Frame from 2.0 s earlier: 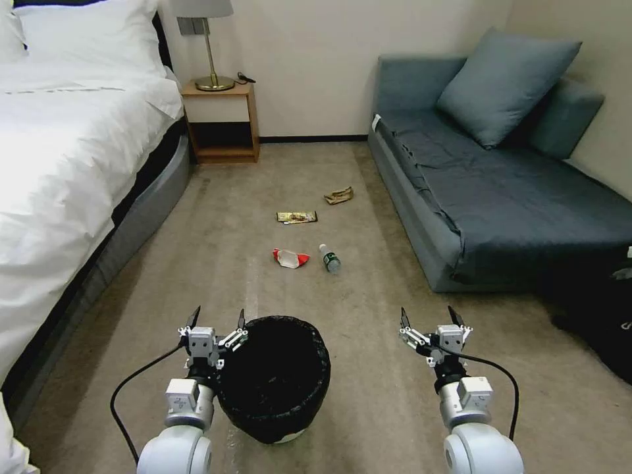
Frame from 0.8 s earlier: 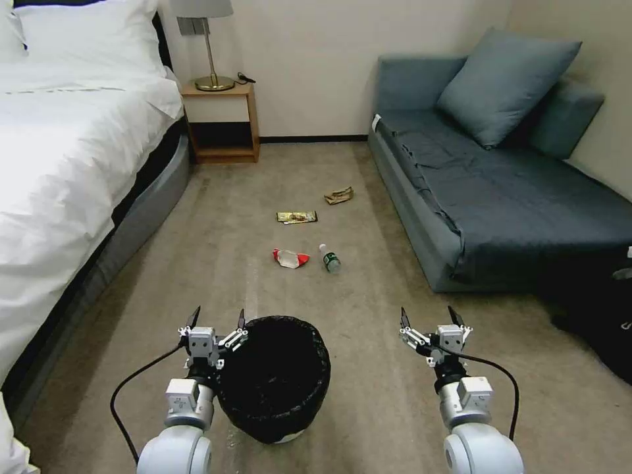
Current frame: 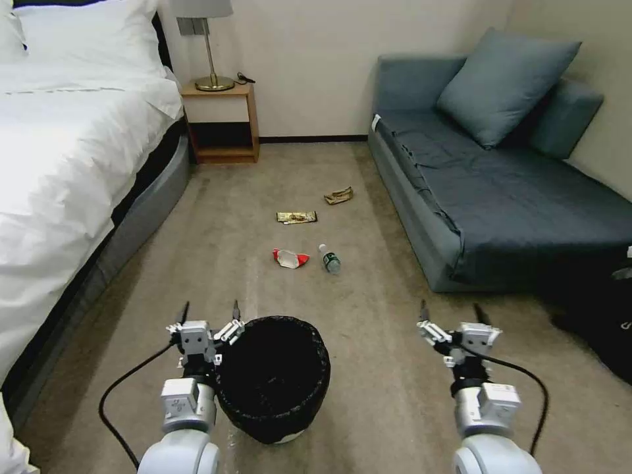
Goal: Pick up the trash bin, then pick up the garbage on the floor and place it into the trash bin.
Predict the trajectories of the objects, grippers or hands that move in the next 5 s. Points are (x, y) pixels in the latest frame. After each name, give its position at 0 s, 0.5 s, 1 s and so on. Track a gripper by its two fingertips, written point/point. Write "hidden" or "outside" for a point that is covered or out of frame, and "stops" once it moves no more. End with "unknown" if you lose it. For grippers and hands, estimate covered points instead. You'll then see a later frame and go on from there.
black-lined trash bin: (273, 379) (273, 379) (273, 379) (273, 379) (273, 379) (273, 380) (271, 375) (248, 356) (220, 351) (211, 351) (203, 346)
plastic bottle with green label: (330, 260) (330, 260) (330, 260) (330, 260) (330, 260) (330, 260) (330, 260) (330, 260) (330, 260) (330, 267) (331, 285)
red and white wrapper: (290, 259) (290, 259) (290, 259) (290, 259) (290, 259) (290, 259) (290, 259) (290, 259) (290, 259) (290, 266) (288, 284)
yellow snack wrapper: (296, 217) (296, 217) (296, 217) (296, 217) (296, 217) (296, 217) (296, 217) (296, 217) (296, 217) (296, 222) (295, 235)
robot's left gripper: (186, 308)/(236, 305) (172, 311)/(221, 306) (186, 342)/(231, 333) (187, 360)/(231, 349) (207, 378)/(241, 367) (220, 375)/(233, 371) (225, 374)/(227, 374) (200, 349)/(202, 348) (162, 351)/(164, 351) (161, 351)/(163, 350) (150, 347)/(152, 347)
robot's right gripper: (479, 308)/(426, 304) (496, 304)/(441, 294) (491, 297)/(437, 288) (491, 293)/(437, 284) (491, 290)/(436, 282) (491, 289)/(437, 280) (496, 288)/(441, 279) (496, 285)/(441, 275) (467, 288)/(416, 282) (458, 288)/(407, 285) (451, 288)/(401, 286)

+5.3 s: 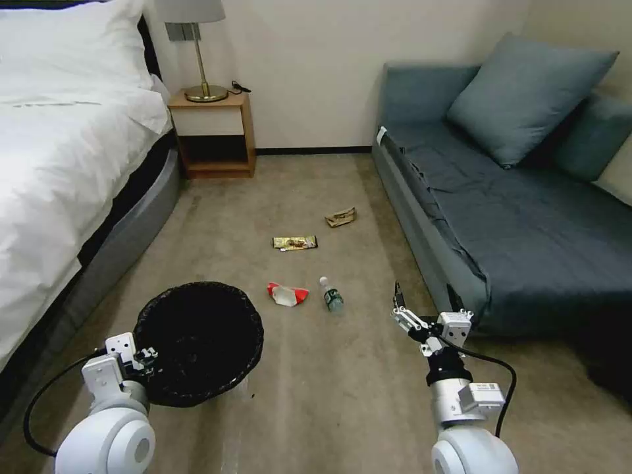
black-lined trash bin: (199, 344) (193, 344) (188, 343) (181, 344) (172, 349) (171, 350) (170, 351) (171, 351) (183, 352) stops
plastic bottle with green label: (332, 296) (334, 328) (335, 351) (335, 355) (335, 355) (335, 355) (333, 355) (331, 349) (287, 273) (204, 318) (203, 338)
red and white wrapper: (287, 294) (284, 326) (282, 347) stops
yellow snack wrapper: (294, 243) (293, 264) (291, 279) stops
robot's left gripper: (143, 346)/(145, 345) (138, 346)/(139, 345) (133, 345)/(135, 345) (126, 348)/(128, 347) (115, 354)/(117, 354) (114, 356)/(116, 355) (114, 356)/(115, 355) (115, 356)/(117, 355) (128, 355)/(129, 355) stops
robot's right gripper: (448, 288)/(398, 286) (441, 288)/(391, 287) (427, 284)/(378, 285) (366, 312)/(327, 318) (346, 348)/(314, 360) (344, 352)/(315, 367) (342, 357)/(326, 365) (337, 349)/(334, 350) (295, 283)/(292, 283) (223, 310)/(219, 311) (203, 347)/(185, 356)

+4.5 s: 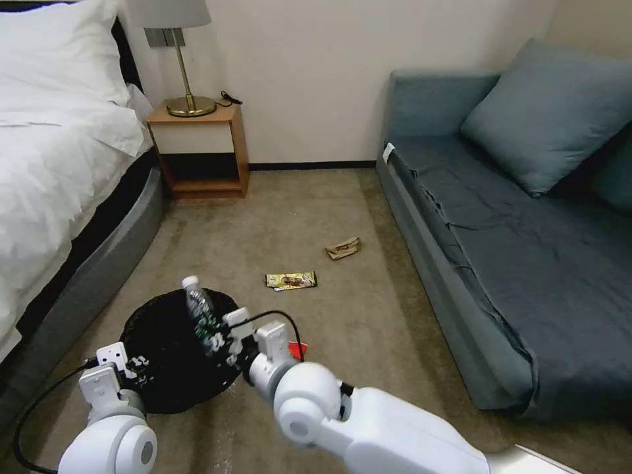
black-lined trash bin: (184, 351) (181, 350) (179, 350) (175, 350) (172, 349) (170, 349) (170, 351) (167, 355) (159, 358) stops
plastic bottle with green label: (204, 318) (203, 338) (201, 359) (198, 371) (195, 370) (194, 370) (193, 371) (190, 376) (184, 378) stops
red and white wrapper: (281, 351) (281, 351) (281, 351) (281, 351) (281, 351) (279, 374) (278, 389) (278, 392) stops
yellow snack wrapper: (291, 281) (291, 281) (291, 281) (291, 281) (291, 281) (290, 296) (289, 306) stops
robot's left gripper: (131, 355)/(133, 355) (129, 355)/(131, 354) (123, 355)/(124, 355) (121, 356)/(123, 355) (116, 355)/(118, 354) (115, 356)/(117, 355) (114, 357)/(116, 356) (111, 361)/(113, 360) (102, 366)/(104, 365) stops
robot's right gripper: (223, 310)/(219, 311) (203, 347)/(185, 356) (236, 292)/(194, 310) (386, 220)/(338, 226) (411, 272)/(362, 275) (404, 272)/(355, 276) (345, 269)/(303, 283) (291, 332)/(267, 363) (279, 385)/(260, 423) (276, 373)/(260, 409) (285, 379)/(274, 406)

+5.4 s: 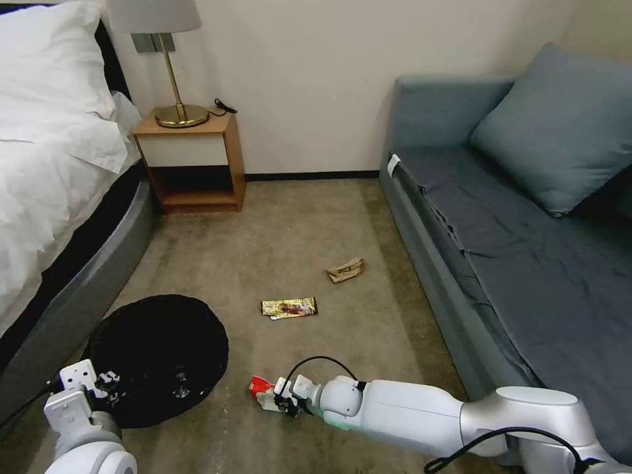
black-lined trash bin: (155, 360) (156, 360) (163, 359) (166, 357) (169, 357) (170, 356) (169, 355) (167, 353) stops
plastic bottle with green label: (180, 380) (181, 380) (187, 380) (192, 377) (193, 378) (192, 378) (190, 378) stops
red and white wrapper: (275, 396) (277, 364) (249, 293) (164, 337) (166, 360) (159, 382) (153, 381) (151, 378) stops
yellow snack wrapper: (288, 308) (288, 308) (288, 308) (288, 308) (288, 308) (288, 308) (288, 308) (288, 308) (288, 314) (287, 339) (286, 356)
robot's left gripper: (97, 370)/(100, 369) (97, 369)/(99, 368) (108, 367)/(110, 366) (113, 364)/(115, 363) (115, 364)/(117, 363) (115, 364)/(117, 363) (112, 363)/(114, 362) (111, 360)/(113, 359) stops
robot's right gripper: (282, 390)/(276, 403) (291, 369)/(291, 369) (253, 280)/(253, 280) (174, 352)/(174, 353) (184, 349)/(176, 359) (233, 251)/(201, 273) (419, 201)/(365, 211) (435, 273)/(379, 273) (418, 278)/(364, 282) (412, 277)/(359, 281) (406, 275)/(354, 280)

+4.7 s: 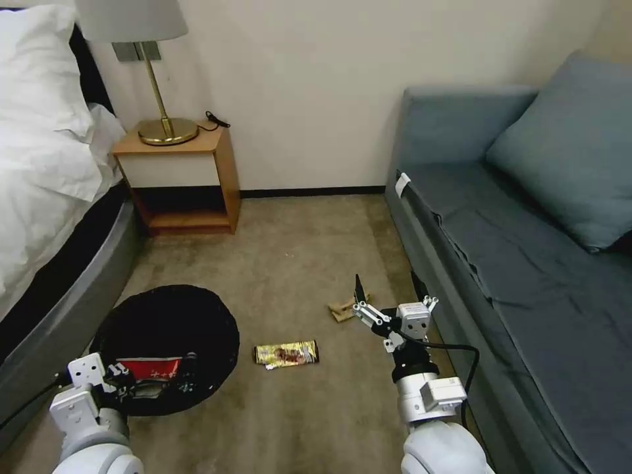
black-lined trash bin: (165, 351) (165, 351) (164, 353) (163, 355) (161, 357) (157, 360) (154, 363) (153, 364) (152, 363) (153, 361) (157, 360)
plastic bottle with green label: (187, 373) (187, 375) (186, 375) (185, 377) (184, 380) stops
red and white wrapper: (148, 376) (149, 377) (148, 379) (147, 381) (145, 383) (141, 386) (138, 389) (136, 390) (136, 389) (137, 387) (141, 386)
yellow snack wrapper: (286, 354) (286, 358) (285, 367) (284, 374) (284, 374) (284, 374) (284, 374) (284, 375) (282, 375) (285, 366) (286, 334)
robot's left gripper: (107, 359)/(109, 359) (109, 359)/(111, 358) (107, 361)/(109, 360) (106, 363)/(108, 362) (105, 367)/(107, 366) (98, 372)/(100, 372) (95, 374)/(98, 373) (94, 376)/(96, 375) (94, 375)/(96, 374) (94, 374)/(96, 373) (98, 371)/(100, 370)
robot's right gripper: (412, 275)/(359, 280) (402, 274)/(350, 280) (392, 273)/(342, 281) (327, 271)/(292, 295) (302, 320)/(289, 355) (293, 334)/(286, 368) (303, 343)/(298, 376) (308, 352)/(304, 383) (304, 360)/(301, 384) (301, 366)/(300, 373) (316, 338)/(316, 338)

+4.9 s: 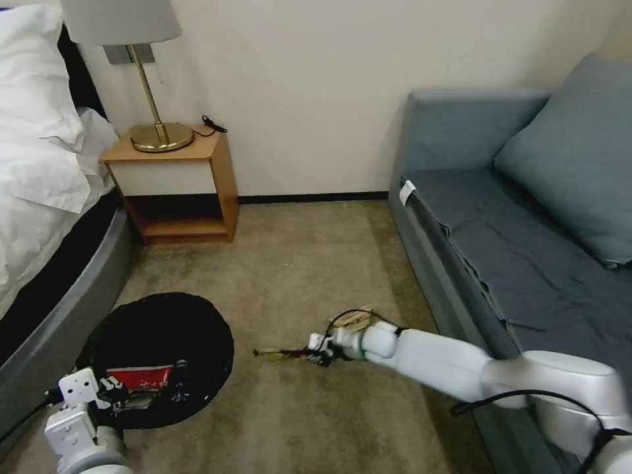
black-lined trash bin: (155, 360) (164, 360) (167, 360) (170, 358) (174, 355) (176, 355) stops
plastic bottle with green label: (179, 381) (186, 381) (189, 381) (193, 379) (196, 377) stops
red and white wrapper: (139, 386) (147, 384) (150, 384) (154, 382) (156, 381) stops
yellow snack wrapper: (286, 354) (284, 256) (216, 292) (164, 331) (158, 354) (170, 364) stops
robot's left gripper: (97, 371)/(99, 371) (107, 369)/(109, 368) (111, 369)/(113, 368) (117, 365)/(119, 364) (119, 364)/(121, 363) stops
robot's right gripper: (306, 350)/(306, 350) (308, 259)/(308, 259) (224, 292)/(224, 293) (193, 353)/(193, 353) (190, 348)/(185, 358) (202, 311)/(182, 346) (347, 195)/(300, 215) (458, 263)/(403, 260) (441, 273)/(387, 275) (427, 271)/(375, 275) (416, 269)/(366, 275)

